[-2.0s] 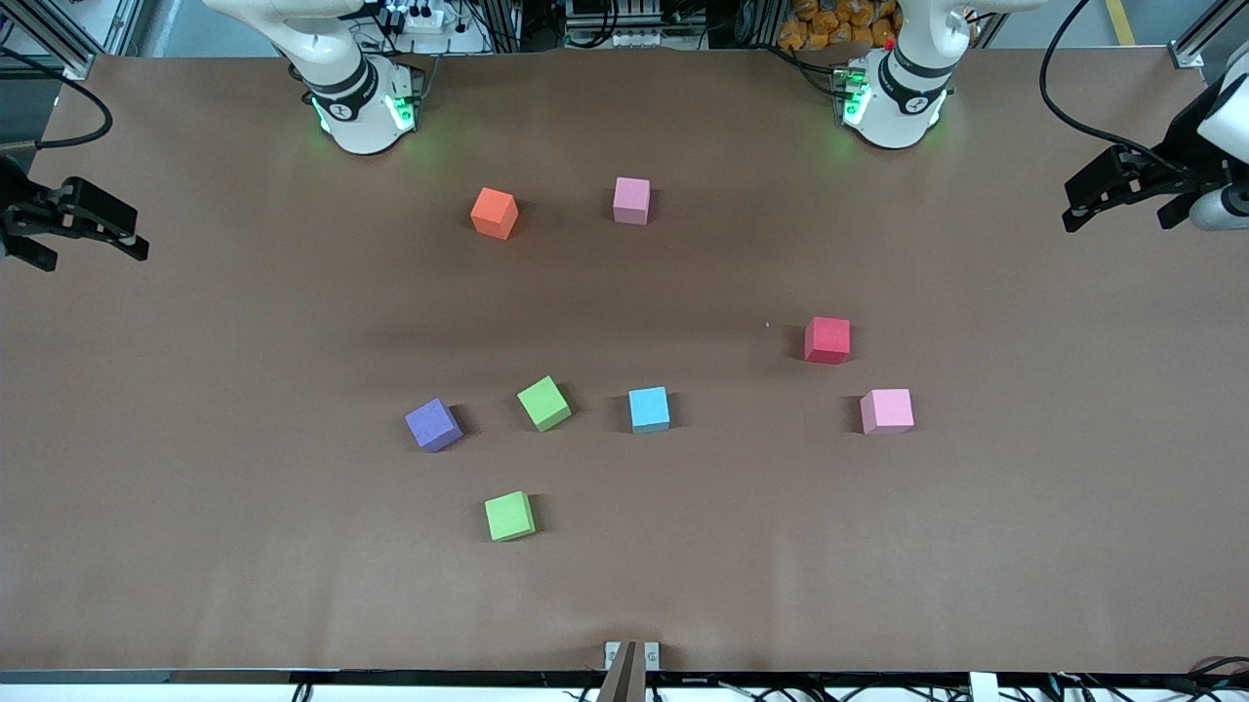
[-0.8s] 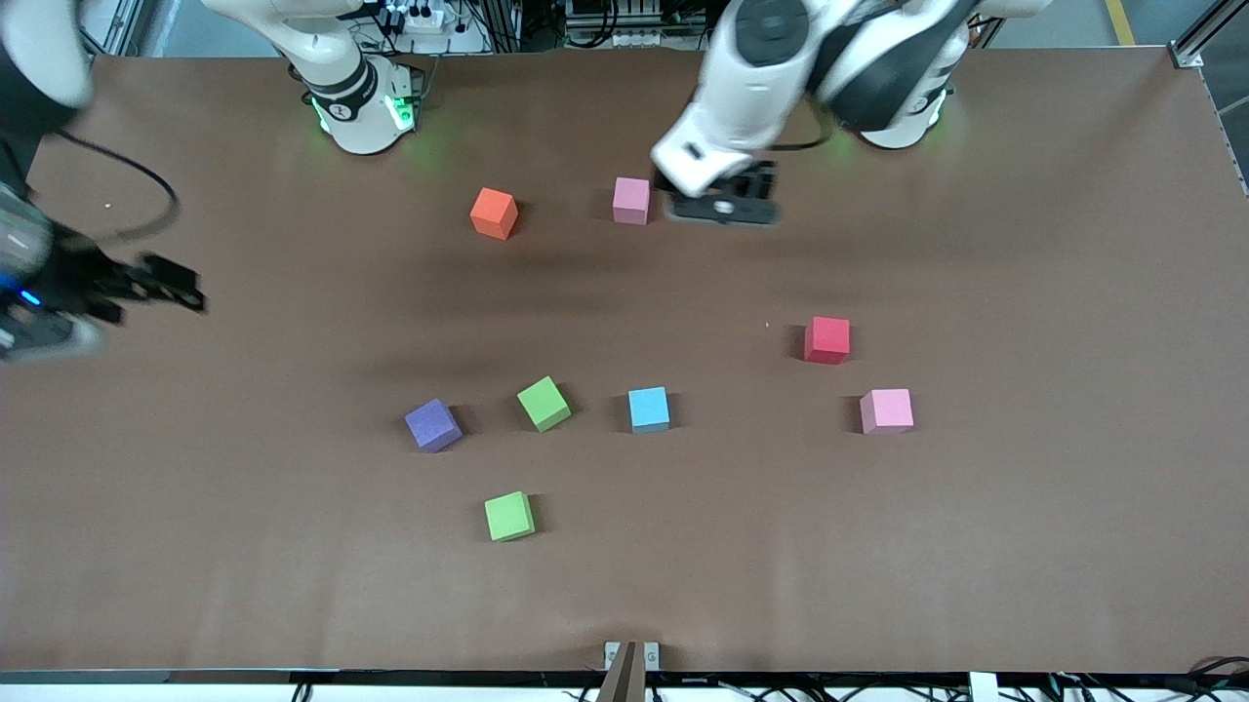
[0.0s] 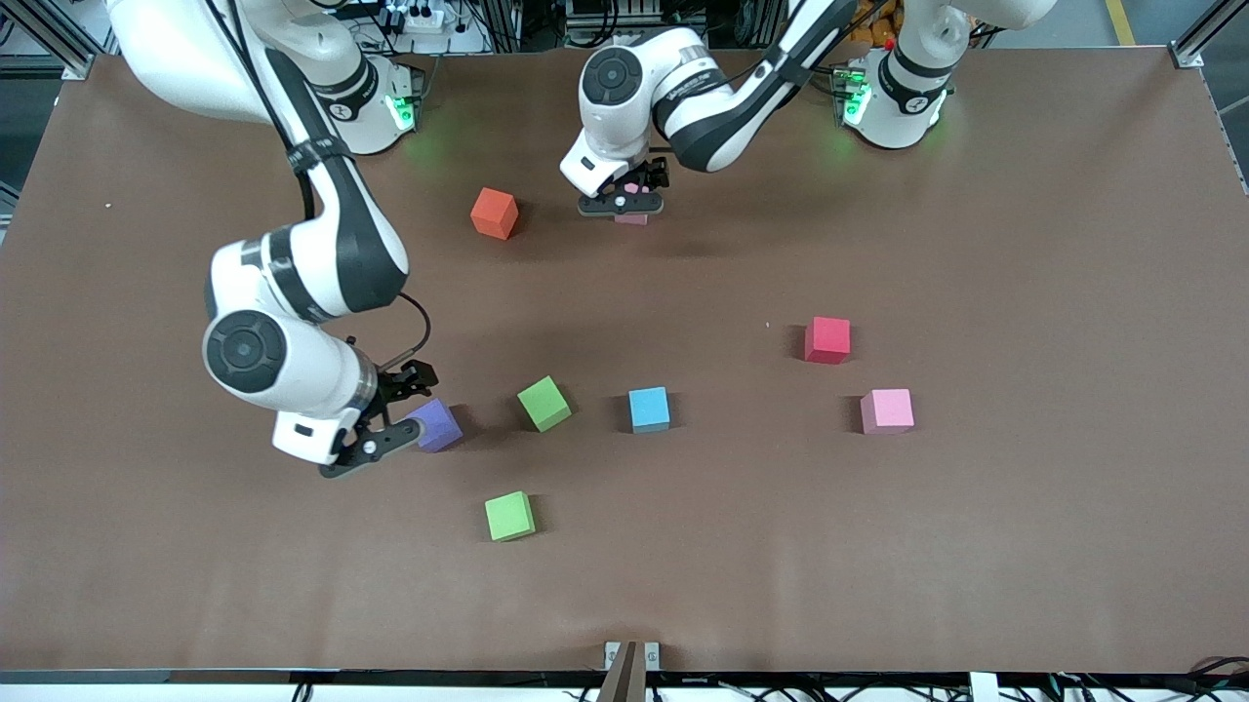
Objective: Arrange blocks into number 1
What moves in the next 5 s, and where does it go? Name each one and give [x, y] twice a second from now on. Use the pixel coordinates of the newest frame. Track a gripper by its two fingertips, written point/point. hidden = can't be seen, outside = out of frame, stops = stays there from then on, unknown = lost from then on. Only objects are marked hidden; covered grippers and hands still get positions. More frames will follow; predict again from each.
pink block: [632, 201] [632, 201] [632, 200] [630, 193] [628, 186] [626, 179] [626, 177] [626, 174] [626, 172] hidden hidden
purple block: [433, 425] [433, 425] [434, 425] [437, 424] [441, 422] [445, 421] hidden hidden hidden hidden [620, 210]
robot's left gripper: [596, 192]/[646, 191] [605, 197]/[652, 196] [610, 193]/[652, 193] [613, 187]/[641, 186] [609, 172]/[637, 169] [601, 177]/[646, 171] [642, 252]/[693, 243] [770, 351]/[826, 352] [806, 355]/[860, 364] stops
robot's right gripper: [368, 418]/[424, 391] [389, 438]/[435, 403] [408, 434]/[450, 399] [407, 444]/[448, 409] [410, 443]/[450, 410] [430, 425]/[460, 407] [450, 368]/[484, 356] [548, 279]/[582, 275] [593, 229]/[624, 228] [602, 217]/[632, 216] [608, 212]/[638, 212]

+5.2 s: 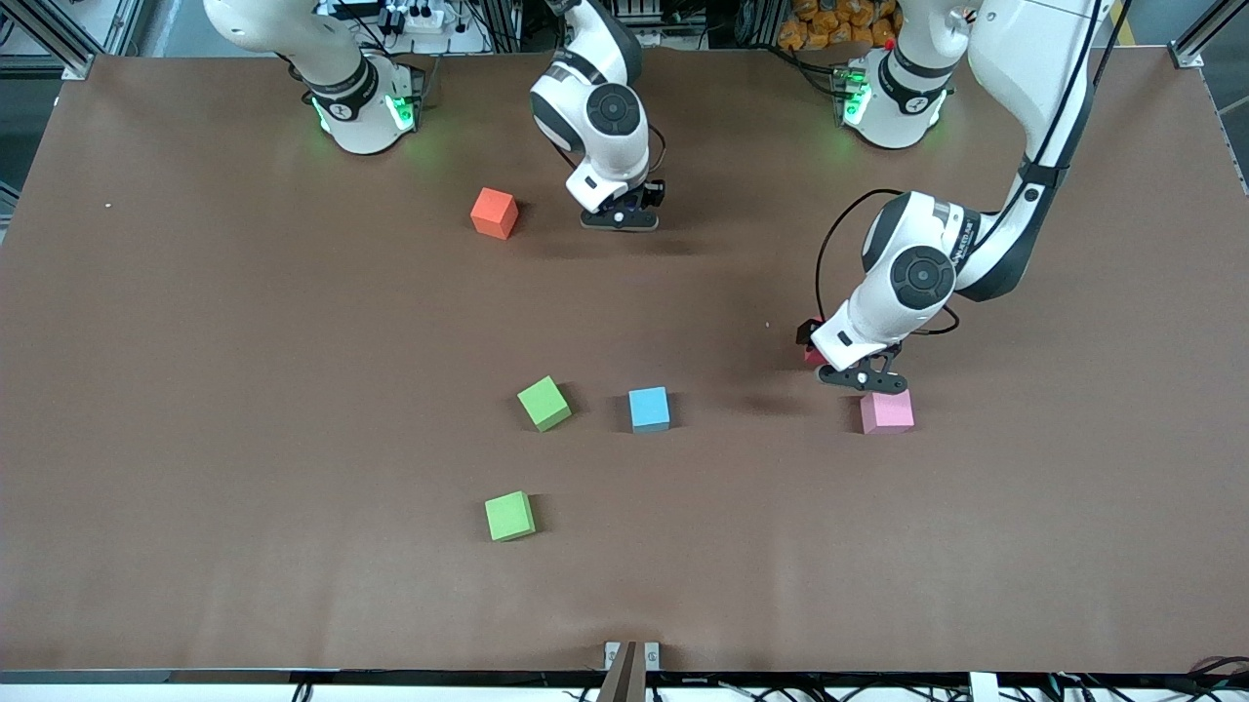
green block: [544, 404] [544, 404] [544, 404] [544, 404] [544, 404] [544, 404] [544, 404] [544, 404] [544, 404] [547, 397] [569, 363]
robot's left gripper: [810, 348]/[861, 356] [807, 342]/[858, 348] [813, 342]/[844, 346] [797, 333]/[829, 336] [740, 307]/[769, 308] [675, 272]/[703, 271] [624, 253]/[652, 251] [609, 239]/[636, 238] [609, 237]/[636, 237] [604, 236]/[646, 235] [641, 278]/[693, 272]
robot's right gripper: [611, 207]/[640, 207] [613, 204]/[642, 204] [612, 203]/[643, 204] [601, 208]/[649, 210] [539, 304]/[591, 294] [528, 377]/[579, 357] [509, 403]/[557, 380] [511, 410]/[558, 387] [517, 413]/[556, 394] [527, 397]/[560, 386] [532, 368]/[566, 358]

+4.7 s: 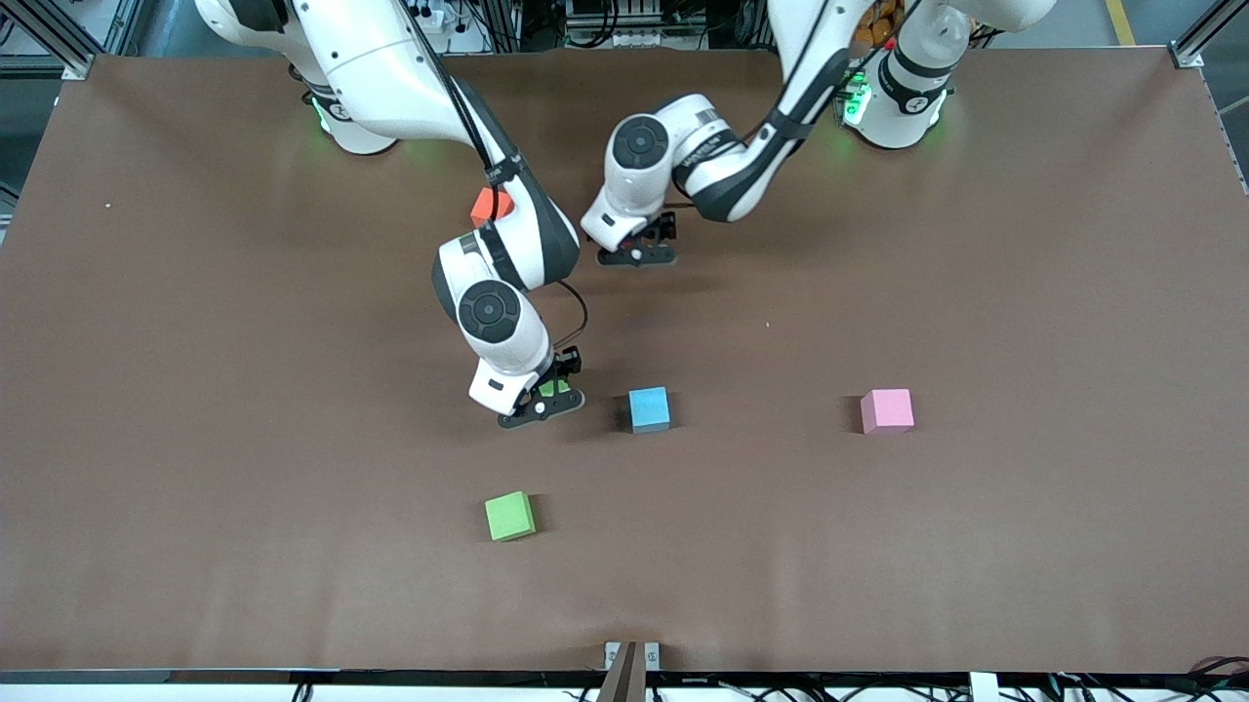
green block: [548, 392] [582, 345] [610, 301] [621, 285] [624, 271] stops
pink block: [886, 411] [886, 411] [886, 411] [886, 411] [886, 411] [886, 411] [885, 411] [861, 401] [784, 369] hidden hidden
robot's left gripper: [604, 245]/[652, 243] [693, 306]/[747, 302] [802, 355]/[857, 360] [847, 369]/[902, 379] [874, 394]/[926, 409] [868, 410]/[920, 422] [867, 420]/[907, 426] [859, 418]/[888, 423] [771, 378]/[800, 379] [668, 332]/[697, 331] [630, 337]/[658, 336]
robot's right gripper: [530, 388]/[562, 377] [551, 347]/[584, 339] [593, 299]/[625, 296] [604, 282]/[636, 281] [610, 263]/[641, 262] [607, 258]/[639, 257] [600, 258]/[648, 257] [538, 307]/[591, 308] [398, 358]/[456, 357] [291, 356]/[352, 356] [289, 363]/[348, 362]

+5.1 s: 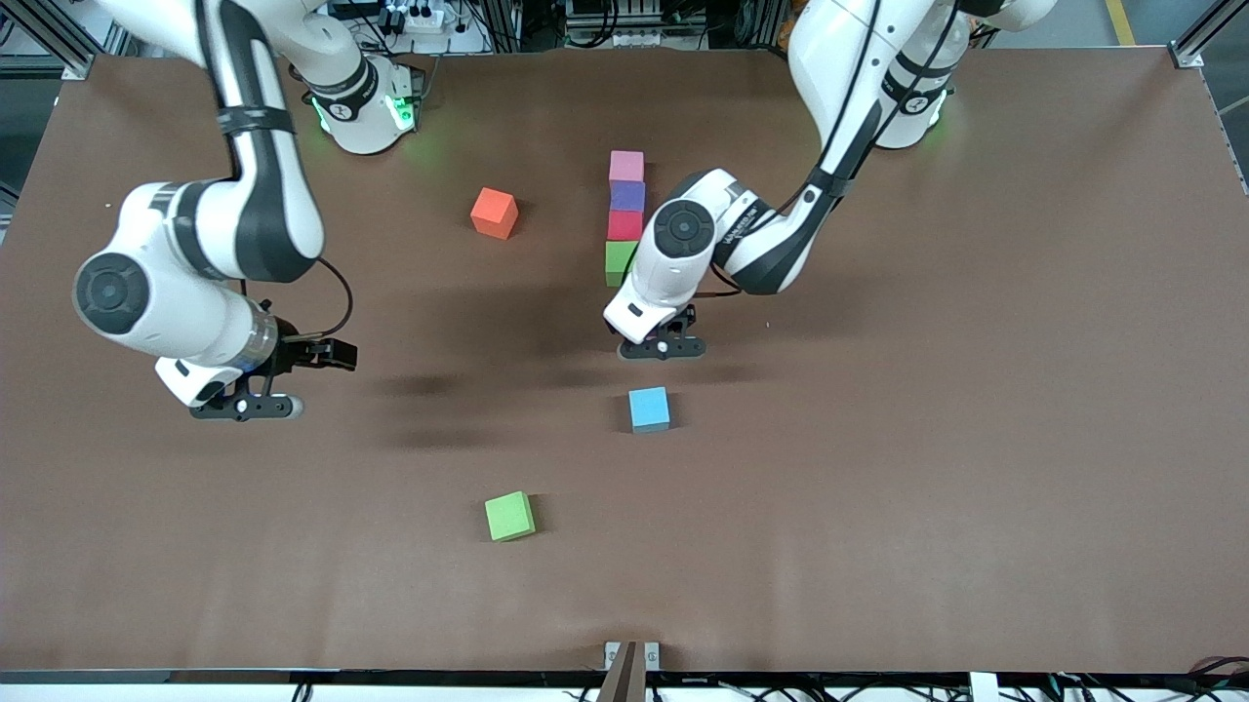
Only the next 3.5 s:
robot's left gripper: [626, 336]/[655, 335] [607, 321]/[635, 320] [604, 316]/[632, 315] [596, 309]/[643, 309] [610, 319]/[664, 316] [783, 321]/[851, 320] [979, 288]/[1056, 293] [1066, 241]/[1154, 241]
robot's right gripper: [292, 365]/[350, 364] [250, 354]/[311, 347] [170, 316]/[241, 310] [86, 264]/[168, 259] [67, 231]/[154, 223] stops

